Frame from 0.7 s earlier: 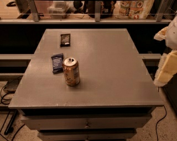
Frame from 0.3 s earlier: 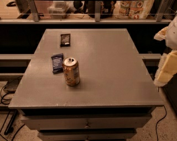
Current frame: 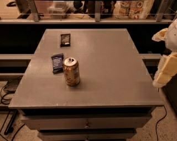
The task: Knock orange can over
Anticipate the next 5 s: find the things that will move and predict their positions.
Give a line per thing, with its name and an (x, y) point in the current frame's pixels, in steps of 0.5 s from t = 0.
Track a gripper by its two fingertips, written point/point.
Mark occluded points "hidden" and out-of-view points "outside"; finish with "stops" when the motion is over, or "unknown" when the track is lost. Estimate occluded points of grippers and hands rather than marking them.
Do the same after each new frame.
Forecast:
orange soda can: (71, 72) (71, 72) (71, 72) (71, 72) (71, 72) (71, 72) (71, 72) (71, 72) (71, 70) (74, 65) (84, 56)
robot gripper: (156, 85)/(153, 38) (148, 88)/(144, 40) (134, 89)/(129, 41) (119, 90)/(115, 42) (110, 87)/(109, 42) (101, 85)/(102, 42) (87, 84)/(90, 45) (73, 83)/(75, 53) (67, 79)/(69, 57) (70, 73)/(71, 56) (80, 64)/(80, 48)

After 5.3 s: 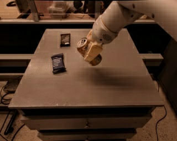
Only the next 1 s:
orange soda can: (89, 52) (92, 54) (92, 59)
robot gripper: (86, 60)/(85, 45) (93, 63)/(92, 47) (101, 70)/(100, 51)

